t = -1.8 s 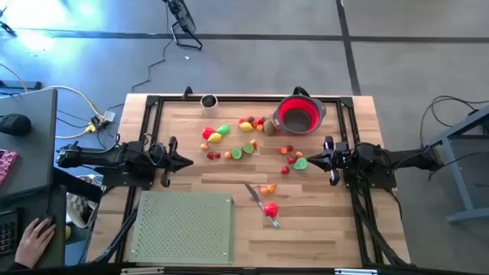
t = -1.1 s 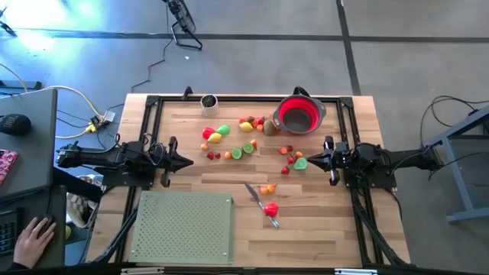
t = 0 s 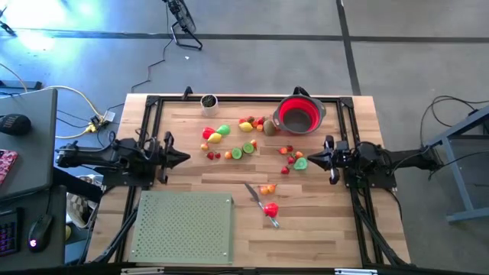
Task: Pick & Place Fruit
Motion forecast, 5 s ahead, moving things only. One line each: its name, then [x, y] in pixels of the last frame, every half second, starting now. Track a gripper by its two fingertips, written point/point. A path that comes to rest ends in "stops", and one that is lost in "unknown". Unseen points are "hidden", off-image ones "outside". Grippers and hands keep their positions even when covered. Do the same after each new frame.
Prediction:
robot's left gripper: [190, 157]/[190, 157] [189, 151]/[189, 151] [197, 144]/[197, 144] [199, 139]/[199, 139] [199, 139]/[199, 139] [201, 140]/[201, 140] stops
robot's right gripper: [307, 158]/[307, 157] [311, 150]/[311, 150] [305, 146]/[305, 146] [295, 141]/[295, 141] [290, 140]/[290, 140] [288, 135]/[288, 134] [287, 125]/[287, 125] [288, 120]/[296, 107] [288, 123]/[299, 107] [289, 126]/[300, 109] [290, 127]/[300, 111]

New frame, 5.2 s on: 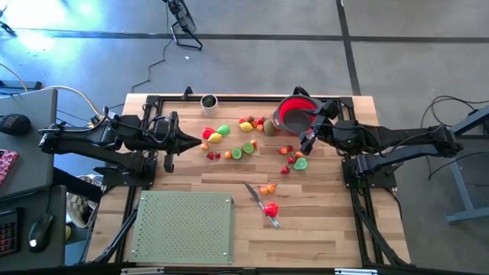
red and grey colander: [299, 115] [299, 115] [299, 115] [299, 115] [299, 115] [299, 115] [302, 114] [305, 113] [300, 110] [285, 104] [273, 101]
robot's left gripper: [202, 142]/[202, 142] [202, 142]/[202, 142] [202, 143]/[202, 143] [202, 145]/[202, 145] [202, 145]/[202, 145] [202, 146]/[202, 146] [201, 146]/[201, 146] [201, 147]/[201, 147] [201, 146]/[201, 146] [196, 144]/[196, 144] [175, 143]/[175, 143]
robot's right gripper: [290, 127]/[300, 111] [291, 124]/[303, 108] [290, 127]/[300, 114] [290, 136]/[299, 123] [292, 140]/[300, 127] [293, 138]/[299, 129] [295, 136]/[296, 133] [295, 134]/[296, 133] [293, 130]/[294, 129] [281, 115]/[282, 115] [271, 115]/[272, 114]

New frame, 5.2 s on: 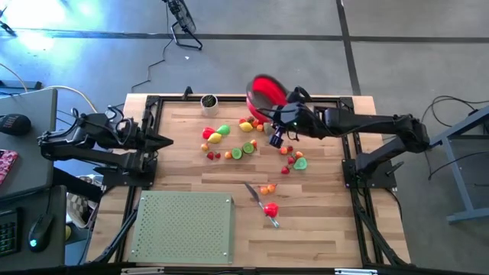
red and grey colander: [268, 99] [253, 119] [237, 139] [220, 164] [208, 191] [204, 205] [199, 214] [202, 217] [203, 218] [202, 222] [204, 224]
robot's right gripper: [267, 118]/[267, 117] [257, 133]/[257, 132] [252, 163]/[252, 161] [231, 185]/[231, 184] [229, 218]/[228, 217] [225, 220]/[224, 219] [225, 225]/[224, 225] [230, 228]/[229, 227] [230, 230]/[224, 223] [232, 239]/[223, 227] [234, 233]/[227, 220]

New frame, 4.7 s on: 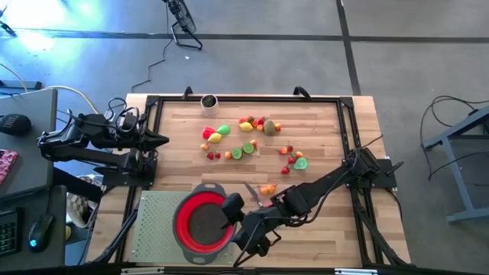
robot's left gripper: [170, 140]/[170, 140] [170, 141]/[170, 141] [170, 145]/[170, 145] [171, 148]/[171, 148] [171, 150]/[171, 150] [173, 148]/[173, 148] [192, 145]/[192, 145] [197, 155]/[197, 155] [196, 165]/[196, 165] [195, 175]/[195, 175] [192, 182]/[192, 182]
robot's right gripper: [233, 240]/[224, 228] [238, 221]/[234, 207] [267, 191]/[270, 179] [275, 185]/[275, 185] [243, 181]/[243, 181] [239, 157]/[239, 156] [252, 154]/[252, 154] [272, 152]/[272, 152] [288, 144]/[288, 144] [292, 138]/[292, 138] [293, 142]/[293, 142]

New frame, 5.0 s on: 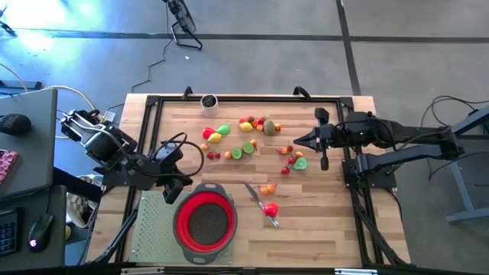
red and grey colander: [205, 224] [205, 224] [205, 224] [205, 224] [205, 224] [205, 224] [205, 224] [205, 224] [206, 225] [193, 226] [171, 226]
robot's left gripper: [192, 182]/[192, 182] [192, 184]/[192, 184] [192, 184]/[192, 184] [185, 194]/[185, 194] [183, 191]/[184, 192] [178, 187]/[186, 195] [179, 191]/[188, 199] [186, 200]/[195, 207] [188, 207]/[189, 207] [174, 208]/[174, 208] [159, 204]/[159, 204]

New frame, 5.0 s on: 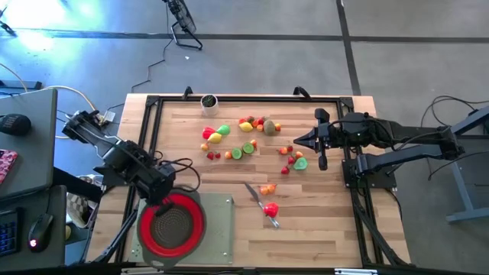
robot's left gripper: [159, 204]/[159, 204] [159, 204]/[159, 205] [161, 202]/[162, 204] [159, 202]/[161, 205] [152, 194]/[159, 204] [149, 192]/[156, 200] [158, 188]/[164, 195] [182, 157]/[186, 168] [188, 152]/[193, 164] [195, 149]/[201, 161] [203, 134]/[211, 144]
robot's right gripper: [293, 142]/[293, 142] [293, 142]/[293, 142] [293, 142]/[293, 142] [293, 142]/[293, 142] [293, 142]/[293, 142] [293, 140]/[293, 140] [293, 139]/[293, 139] [293, 137]/[293, 137] [293, 137]/[293, 137] [293, 134]/[293, 134] [284, 134]/[284, 134]

